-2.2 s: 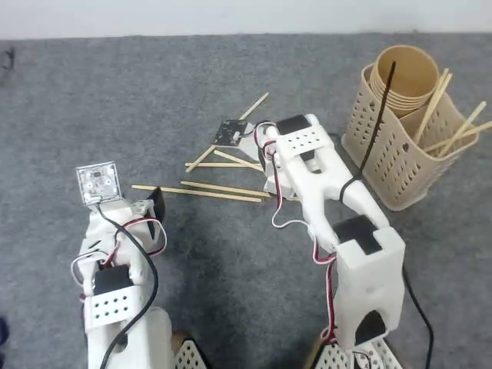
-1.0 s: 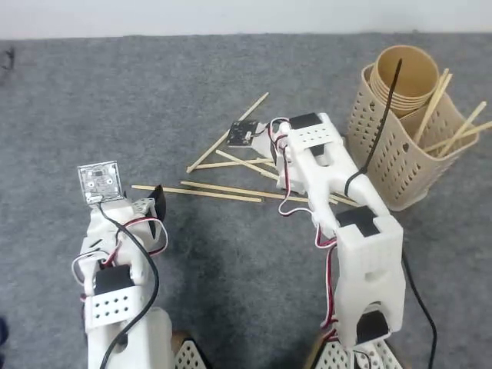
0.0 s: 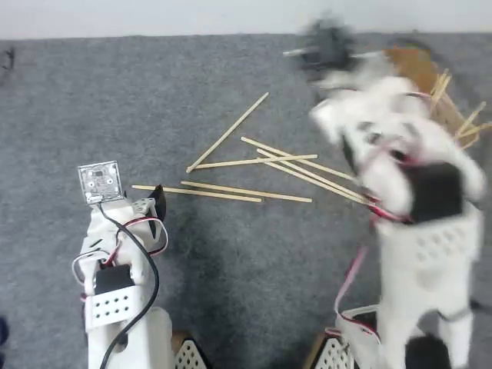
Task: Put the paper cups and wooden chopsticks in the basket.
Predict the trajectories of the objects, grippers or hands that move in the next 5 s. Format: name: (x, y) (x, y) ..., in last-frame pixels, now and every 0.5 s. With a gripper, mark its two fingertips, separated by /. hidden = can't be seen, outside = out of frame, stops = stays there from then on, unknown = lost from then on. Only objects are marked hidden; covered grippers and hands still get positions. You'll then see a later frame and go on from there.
wooden chopstick: (346, 55) (464, 35) (451, 54) (467, 77) (445, 101) (431, 115) stops
wooden chopstick: (301, 160) (301, 160) (301, 160) (301, 160) (301, 160) (301, 160) (301, 160) (301, 160) (300, 162) (298, 166) (301, 128)
wooden chopstick: (317, 177) (317, 177) (317, 177) (317, 177) (317, 177) (317, 177) (317, 177) (317, 176) (319, 174) (309, 177) (296, 175)
right gripper: (318, 54)/(324, 49) (455, 28)/(467, 29) (440, 65)/(450, 66) (444, 110)/(457, 111) (369, 140)/(393, 134) (322, 163)/(348, 150) (315, 174)/(333, 157) (312, 182)/(322, 162) (319, 177)/(326, 166) (315, 177)/(319, 172) (306, 133)/(310, 127)

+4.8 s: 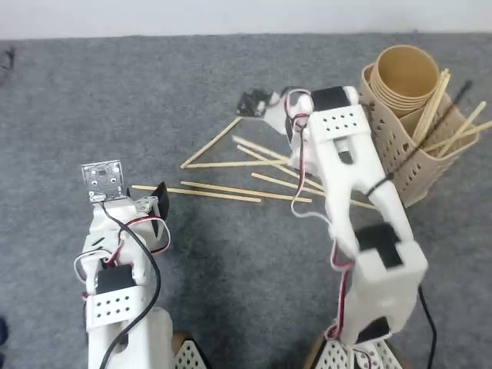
wooden chopstick: (296, 162) (309, 77) (395, 58) (445, 55) (437, 101) (434, 120) stops
wooden chopstick: (250, 163) (249, 180) stops
left gripper: (122, 189)/(164, 181) (122, 189)/(164, 181) (122, 189)/(164, 181) (122, 189)/(164, 181) (127, 189)/(169, 181) (145, 181)/(183, 181) (179, 141)/(213, 157) (195, 138)/(220, 159) (192, 133)/(211, 149) (202, 137)/(213, 149) (209, 141)/(214, 147)
right gripper: (309, 171)/(313, 165) (301, 75)/(307, 70) (388, 78)/(396, 76) (434, 87)/(444, 88) (402, 113)/(429, 113) (335, 164)/(367, 158) (321, 193)/(347, 184) stops

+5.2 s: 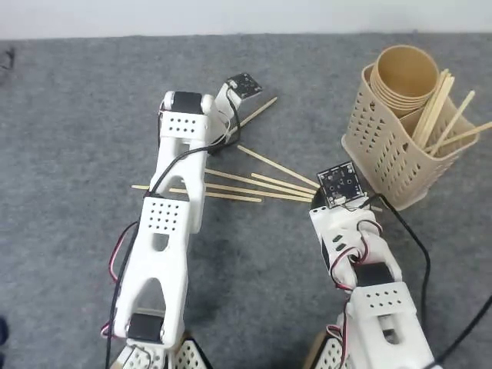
wooden chopstick: (230, 131) (246, 125) (294, 68) (364, 59) (426, 81) (446, 107) (437, 121) stops
left gripper: (211, 141)/(214, 146) (225, 133)/(229, 139) (275, 79)/(280, 85) (377, 47)/(386, 53) (443, 64)/(452, 70) (454, 98)/(464, 107) (454, 109)/(472, 128) (397, 97)/(423, 124) (257, 74)/(279, 97) (208, 133)/(215, 162) (196, 161)/(200, 187)
right gripper: (319, 190)/(345, 184) (317, 193)/(344, 185) (317, 195)/(343, 187) (312, 202)/(335, 194) (309, 206)/(329, 198) stops

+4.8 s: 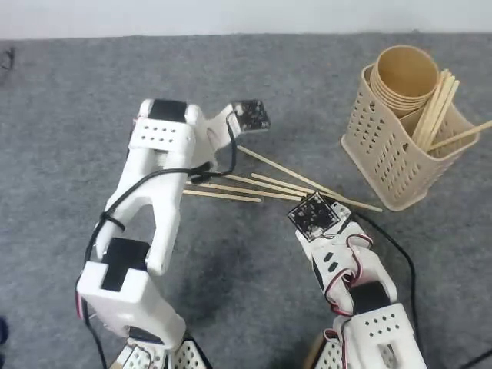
wooden chopstick: (196, 193) (196, 193) (196, 191) (197, 188) (198, 185) (207, 188) hidden (361, 32) (425, 58) (461, 82) (457, 108)
wooden chopstick: (246, 191) (246, 191) (247, 189) (247, 186) (248, 183) stops
left gripper: (194, 153)/(199, 181) (198, 171)/(200, 195) (203, 177)/(204, 196) (209, 180)/(209, 193) (214, 183)/(214, 189) (224, 186)/(224, 191) (231, 137)/(233, 143) (347, 32)/(355, 37) (447, 30)/(457, 37) (480, 55)/(488, 62) (461, 73)/(472, 82)

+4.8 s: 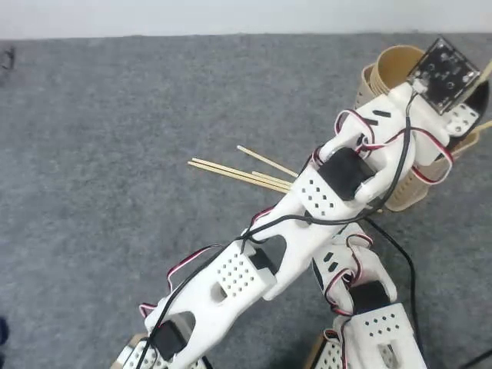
wooden chopstick: (460, 103) (452, 117) (447, 125) stops
wooden chopstick: (254, 178) (254, 178) (254, 178) (254, 178) (254, 178) (254, 178) (254, 178) (254, 178) (259, 171) (267, 141) (334, 73)
wooden chopstick: (250, 181) (250, 181) (250, 181) (250, 181) (250, 181) (250, 181) (250, 181) (251, 182) (258, 178) stops
wooden chopstick: (317, 192) (317, 192) (317, 192) (317, 192) (317, 192) (317, 192) (317, 192) (317, 192) (318, 176) (318, 169) (318, 169)
left gripper: (480, 75)/(488, 81) (425, 69)/(439, 84) (332, 63)/(353, 84) (238, 92)/(253, 117) (234, 145)/(235, 172) (243, 153)/(241, 178) (248, 157)/(245, 180) (252, 161)/(249, 182) (256, 166)/(255, 174) (253, 138)/(253, 145) (341, 60)/(346, 65)
right gripper: (309, 206)/(329, 198) (309, 206)/(329, 198) (309, 206)/(329, 198) (310, 201)/(327, 194) (315, 191)/(327, 188) (323, 184)/(333, 182) (324, 183)/(334, 181) stops

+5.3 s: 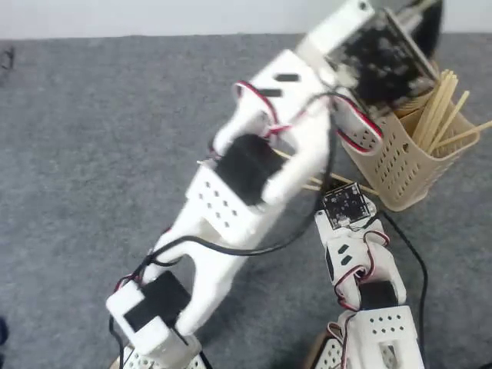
wooden chopstick: (396, 23) (452, 86) hidden (462, 139) stops
wooden chopstick: (260, 176) (260, 176) (260, 176) (260, 176) (260, 176) (260, 176) (260, 176) (258, 181) (255, 190) stops
wooden chopstick: (297, 171) (297, 171) (297, 171) (297, 171) (297, 171) (297, 171) (297, 171) (296, 179) (295, 194) stops
wooden chopstick: (318, 169) (318, 169) (318, 169) (318, 169) (318, 169) (318, 170) (318, 172) (317, 181) (315, 194) stops
left gripper: (431, 0)/(441, 2) (465, 69)/(477, 73) (472, 86)/(489, 106) (411, 69)/(444, 93) (264, 84)/(285, 109) (270, 126)/(275, 150) (281, 141)/(287, 162) (285, 157)/(289, 176) (279, 170)/(277, 188) (274, 174)/(268, 195) (277, 186)/(271, 208)

